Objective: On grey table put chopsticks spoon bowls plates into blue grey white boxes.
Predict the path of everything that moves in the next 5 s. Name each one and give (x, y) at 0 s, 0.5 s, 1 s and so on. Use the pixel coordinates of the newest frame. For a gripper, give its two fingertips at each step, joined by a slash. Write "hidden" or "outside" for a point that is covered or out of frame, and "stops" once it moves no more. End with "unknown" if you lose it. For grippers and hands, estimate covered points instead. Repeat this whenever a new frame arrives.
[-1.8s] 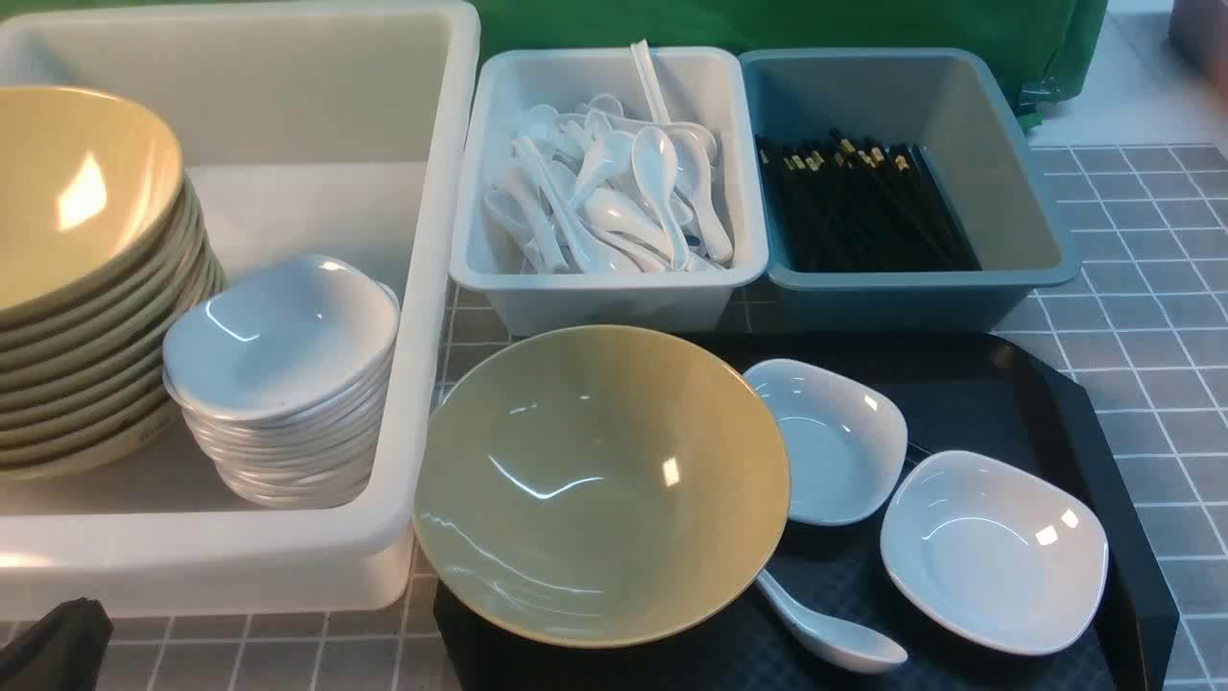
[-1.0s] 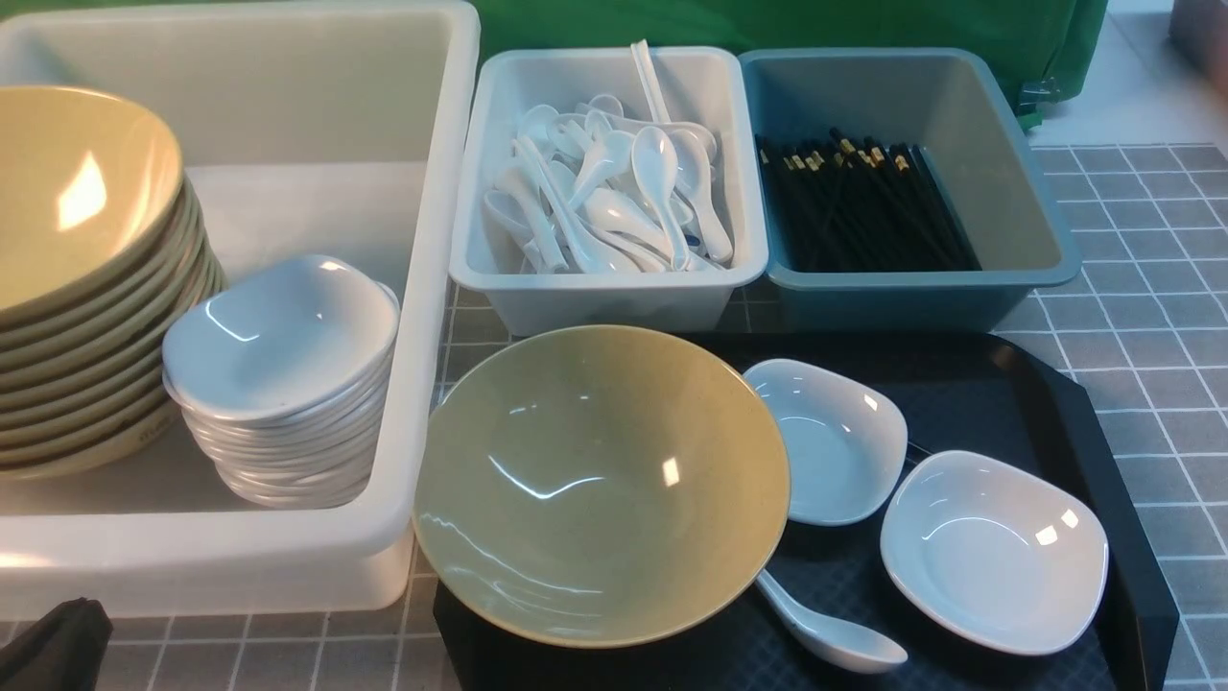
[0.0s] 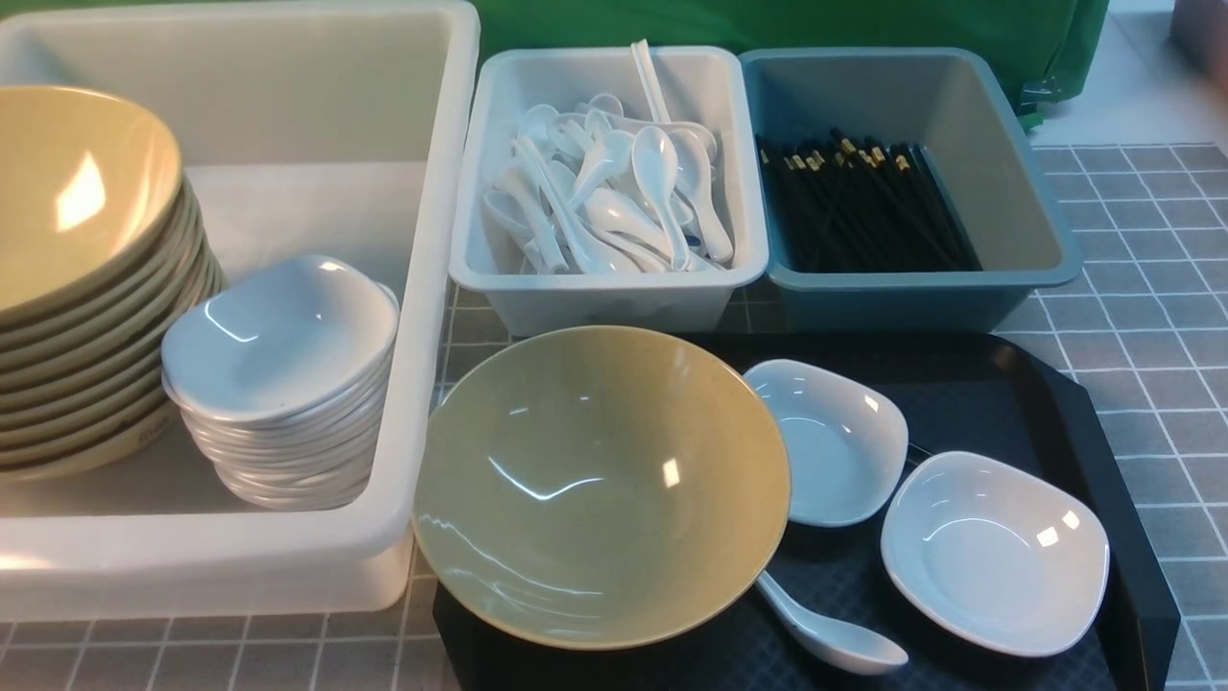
large yellow bowl: (602, 484) (602, 484) (602, 484) (614, 489) (668, 511) (709, 526) (725, 526) (429, 330) (54, 84) (57, 163) (58, 178)
small white dish: (821, 441) (821, 441) (821, 441) (827, 439) (847, 429) (858, 421) (858, 419) (853, 421) stops
white soup spoon: (825, 626) (825, 626) (825, 626) (829, 627) (831, 625) (818, 616) (825, 608) (825, 603) stops
robot's left gripper: outside outside (233, 277)/(233, 277) (718, 408)/(718, 408) (829, 524)/(829, 525) (650, 369)/(696, 414) (619, 425)/(639, 445) (544, 168)/(547, 169) outside outside outside
robot's right gripper: outside outside outside outside outside outside outside outside outside outside (1070, 618)/(1084, 609)

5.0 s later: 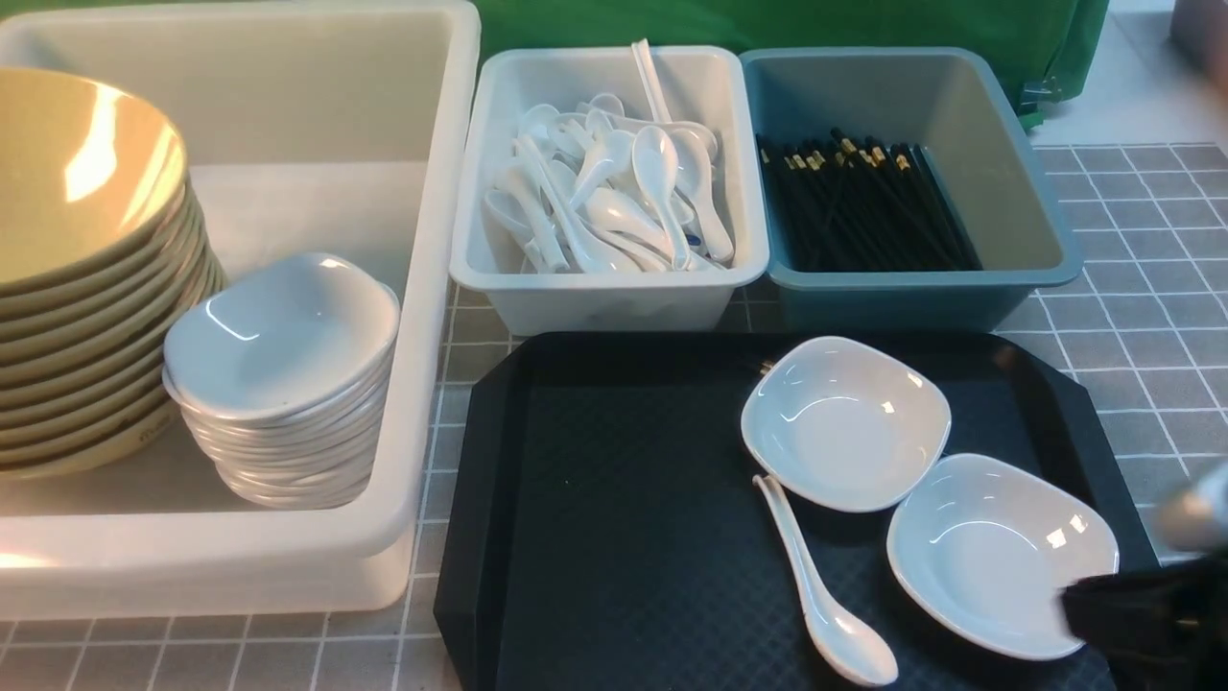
small white dish: (846, 424) (846, 424) (846, 424) (846, 424) (820, 415) (794, 406) (767, 397) (317, 250) (281, 313) (274, 326) (274, 326)
small white dish: (1004, 557) (1004, 557) (1004, 557) (1004, 557) (1004, 557) (1004, 557) (1004, 557) (1004, 557) (1004, 557) (1004, 557) (932, 546)
white soup spoon: (827, 597) (823, 599) (789, 582) (593, 111) (593, 131) (593, 150) (593, 169) stops
robot's left gripper: outside outside outside (5, 540)/(6, 540) (8, 543)/(9, 543) (5, 543)/(5, 543) (3, 543)/(4, 543) (3, 542)/(3, 542) outside stops
robot's right gripper: (1070, 618)/(1084, 609) (798, 600)/(847, 556) (769, 569)/(779, 559) (579, 94)/(596, 82) (825, 176)/(876, 145) (865, 408)/(917, 384) (823, 359)/(830, 357) (415, 226)/(425, 224) (526, 221)/(572, 193) (963, 527)/(966, 525) (854, 486)/(874, 468)

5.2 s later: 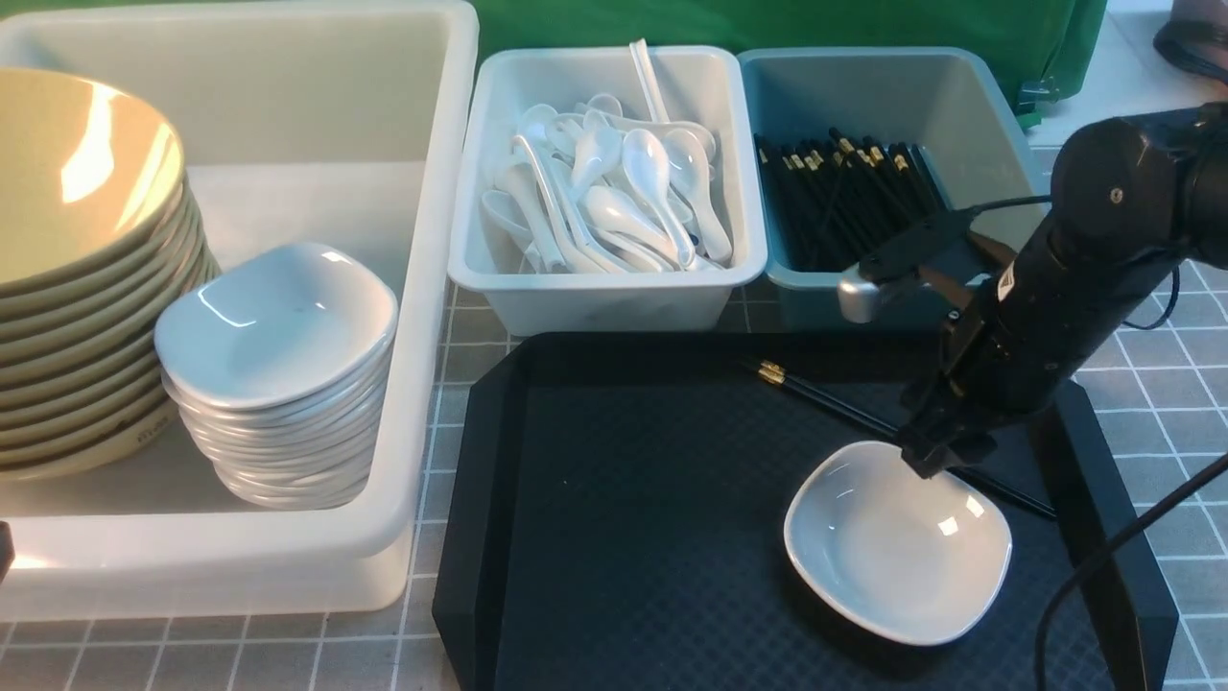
small white dish: (896, 541) (862, 549) (585, 207) (367, 281) (276, 321) stops
black chopsticks with gold bands: (898, 438) (898, 438) (898, 438) (898, 438) (898, 438) (886, 447) (871, 418) (877, 311) (883, 203) stops
robot's right gripper: (913, 467)/(959, 434) (910, 506)/(922, 499) (667, 177)/(674, 175) (367, 253)/(414, 230) (829, 396)/(874, 355) (859, 453)/(894, 420) (815, 436)/(824, 424) (866, 3)/outside outside outside (1208, 610)/(1215, 606)

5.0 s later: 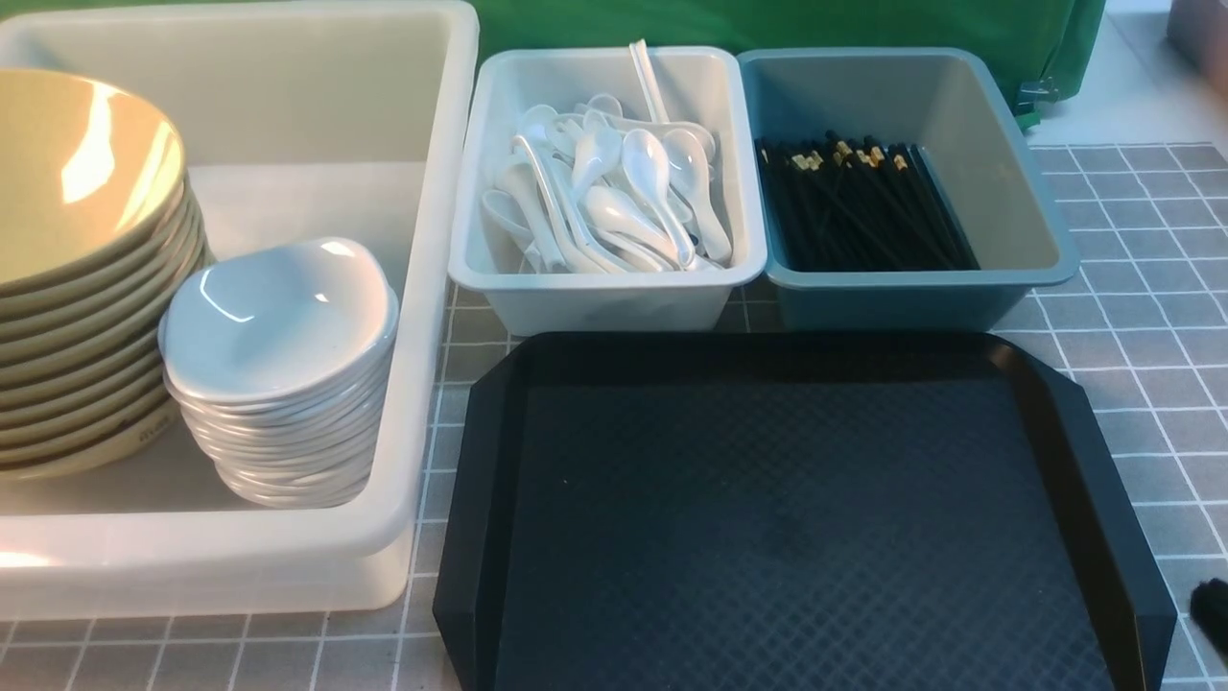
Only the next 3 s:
robot's left gripper: outside outside outside (12, 597)/(13, 597) (72, 627)/(72, 627) stops
robot's right gripper: (1208, 610)/(1215, 606) outside outside stops

